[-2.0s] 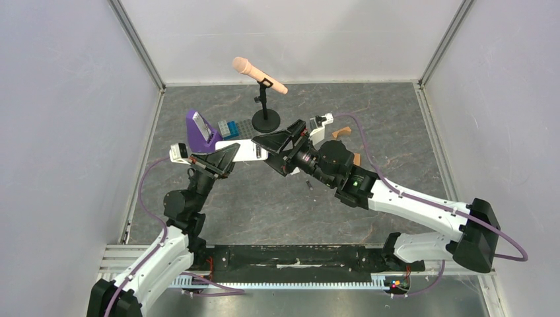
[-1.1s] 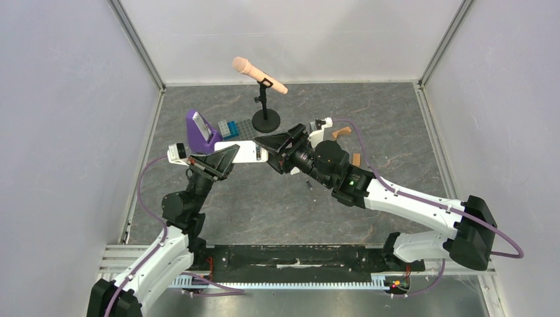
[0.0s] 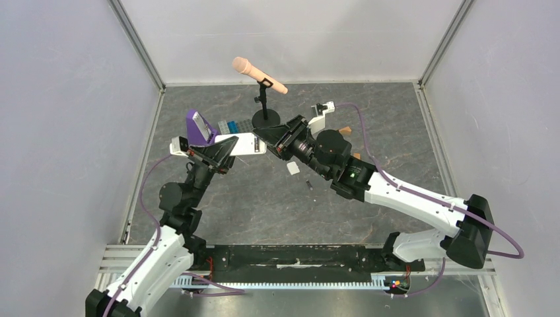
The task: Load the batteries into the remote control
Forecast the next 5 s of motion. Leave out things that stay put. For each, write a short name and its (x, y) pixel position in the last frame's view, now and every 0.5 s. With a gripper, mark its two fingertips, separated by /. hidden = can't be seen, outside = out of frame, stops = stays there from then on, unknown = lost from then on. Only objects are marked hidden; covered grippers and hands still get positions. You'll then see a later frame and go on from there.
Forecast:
white remote control: (241, 144) (243, 144) (244, 145) (242, 147) (241, 150) (240, 152) (238, 154) (242, 158) (246, 159) (249, 156) (250, 155)
small black battery: (257, 144) (261, 145) (261, 146) (258, 148) (256, 149) (257, 151) (254, 154) (258, 159) (262, 162) (265, 158) (266, 158)
robot's left gripper: (239, 137)/(236, 136) (241, 137)/(239, 136) (243, 138)/(241, 136) (239, 139)/(237, 137) (238, 143)/(236, 141) (239, 145)/(237, 143) (236, 148)/(234, 146) (237, 150)/(236, 149) (244, 152)/(243, 151) (247, 147)/(247, 146) (250, 148)/(249, 147)
robot's right gripper: (254, 130)/(256, 133) (259, 132)/(261, 134) (261, 133)/(262, 134) (257, 133)/(264, 137) (256, 136)/(262, 136) (256, 136)/(265, 133) (259, 132)/(276, 131) (258, 146)/(270, 148) (268, 142)/(274, 144) (267, 152)/(271, 152) (267, 153)/(270, 153)

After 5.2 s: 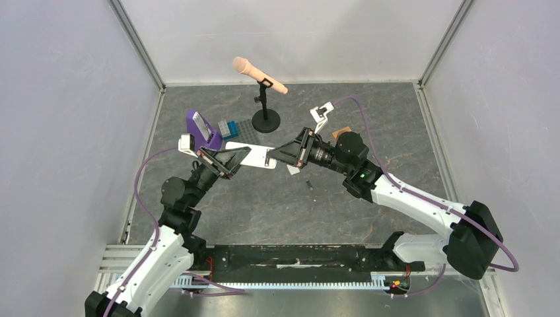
white remote control: (251, 155) (249, 158) (246, 161) (248, 167) (250, 172) (252, 173) (255, 172) (259, 169) (259, 165) stops
small black battery: (267, 158) (265, 160) (263, 163) (263, 168) (264, 174) (266, 174) (269, 175) (272, 174) (272, 170) stops
small black battery: (309, 185) (309, 185) (309, 185) (309, 185) (309, 185) hidden hidden (280, 180) (277, 176) (277, 171) (275, 171)
robot's left gripper: (250, 148)/(249, 147) (249, 150)/(248, 149) (245, 154)/(244, 153) (246, 164)/(246, 162) (248, 167)/(248, 165) (250, 167)/(250, 165) (253, 169)/(253, 167) (258, 162)/(259, 162) (257, 158)/(258, 157) stops
robot's right gripper: (268, 153)/(269, 153) (265, 153)/(271, 154) (282, 142)/(289, 144) (308, 172)/(323, 168) (308, 188)/(317, 185) (310, 187)/(313, 186) (302, 187)/(303, 186) (280, 185)/(281, 184) (277, 177)/(278, 177) stops

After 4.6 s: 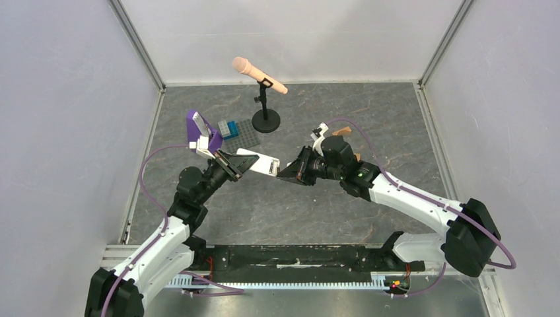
white remote control: (258, 162) (258, 164) (257, 165) (257, 167) (259, 168) (263, 168) (267, 169) (268, 171) (270, 172) stops
small black battery: (271, 166) (271, 169) (271, 170) (270, 171) (273, 173) (275, 175) (278, 178) (279, 180) (281, 182) (281, 181) (282, 187)
small black battery: (277, 171) (275, 171) (273, 172) (272, 173) (275, 175) (278, 177) (280, 179) (281, 181) (282, 184) (283, 183) hidden
robot's left gripper: (256, 156)/(257, 155) (256, 158)/(258, 157) (256, 159)/(257, 158) (256, 161)/(257, 160) (255, 161)/(256, 159) (258, 162)/(259, 160) (267, 166)/(268, 165) (269, 167)/(270, 166) (269, 167)/(270, 165) (269, 167)/(271, 165) (274, 171)/(275, 170)
robot's right gripper: (278, 176)/(279, 176) (276, 175)/(276, 176) (275, 174)/(276, 175) (271, 171)/(274, 174) (273, 172)/(278, 177) (277, 166)/(294, 173) (276, 172)/(291, 172) (279, 178)/(289, 176) (282, 179)/(287, 178) (279, 177)/(293, 176) (280, 187)/(292, 178)

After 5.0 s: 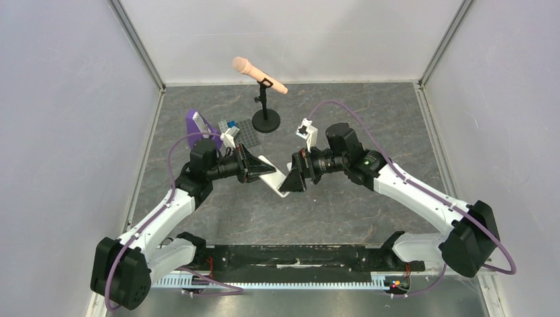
white remote control: (273, 176) (273, 176) (274, 174) (274, 175) (274, 177) (274, 179) (274, 179) (274, 179) (274, 179) (268, 180) (262, 181)
small black battery: (283, 187) (283, 188) (283, 187) (282, 188) (281, 191) (281, 193) (281, 193) (281, 193) (281, 193) (276, 192) (271, 192)
robot's right gripper: (281, 188)/(292, 178) (280, 191)/(290, 182) (281, 192)/(288, 184) (280, 193)/(286, 188) (280, 188)/(286, 183) (282, 192)/(286, 188) (282, 192)/(286, 189) (282, 193)/(285, 190) (282, 192)/(283, 191) (281, 192)/(285, 188) (286, 177)/(299, 172)

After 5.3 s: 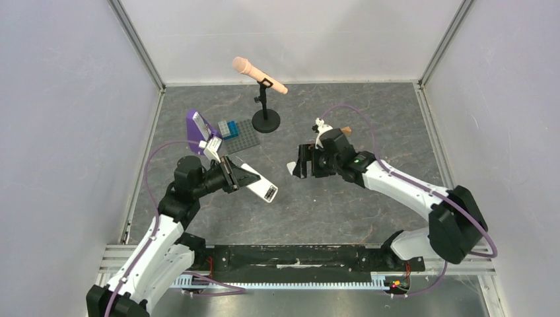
white remote control: (259, 182) (249, 178) (240, 174) (233, 171) (232, 170) (231, 169) (235, 170) (242, 171) (255, 177) (266, 183) (264, 183)
small black battery: (269, 192) (260, 186) (252, 180) (246, 176) (245, 175) (244, 174) (247, 176) (252, 178) (265, 186) (275, 194) hidden
small black battery: (271, 194) (262, 187) (254, 181) (247, 177) (246, 176) (245, 175) (248, 177) (254, 179) (267, 188) (277, 196) hidden
white battery cover: (293, 167) (293, 167) (293, 167) (293, 167) (293, 168) (293, 169) (299, 171) (310, 174) (298, 185) (281, 195) hidden
robot's left gripper: (257, 177)/(259, 176) (243, 173)/(245, 172) (234, 166)/(236, 165) (232, 165)/(235, 164) (230, 164)/(233, 163) (230, 164)/(233, 163) (230, 163)/(232, 162) (238, 165)/(240, 164) (255, 172)/(257, 171) (266, 178)/(268, 178) (265, 176)/(267, 176)
robot's right gripper: (294, 172)/(313, 170) (278, 151)/(298, 163) (290, 152)/(304, 169) (287, 158)/(299, 174) (288, 161)/(299, 177) (291, 163)/(300, 176) (292, 166)/(299, 175) (306, 171)/(317, 176) (297, 186)/(305, 179) (277, 201)/(281, 188) (275, 201)/(279, 189)

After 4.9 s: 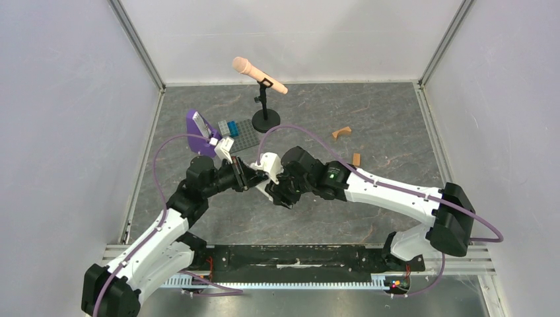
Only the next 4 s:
robot's right gripper: (275, 201)/(279, 189) (275, 202)/(279, 190) (274, 203)/(278, 192) (273, 203)/(278, 192) (271, 201)/(277, 190) (271, 199)/(278, 188) (272, 198)/(279, 188) (266, 194)/(278, 178) (265, 180)/(285, 164)

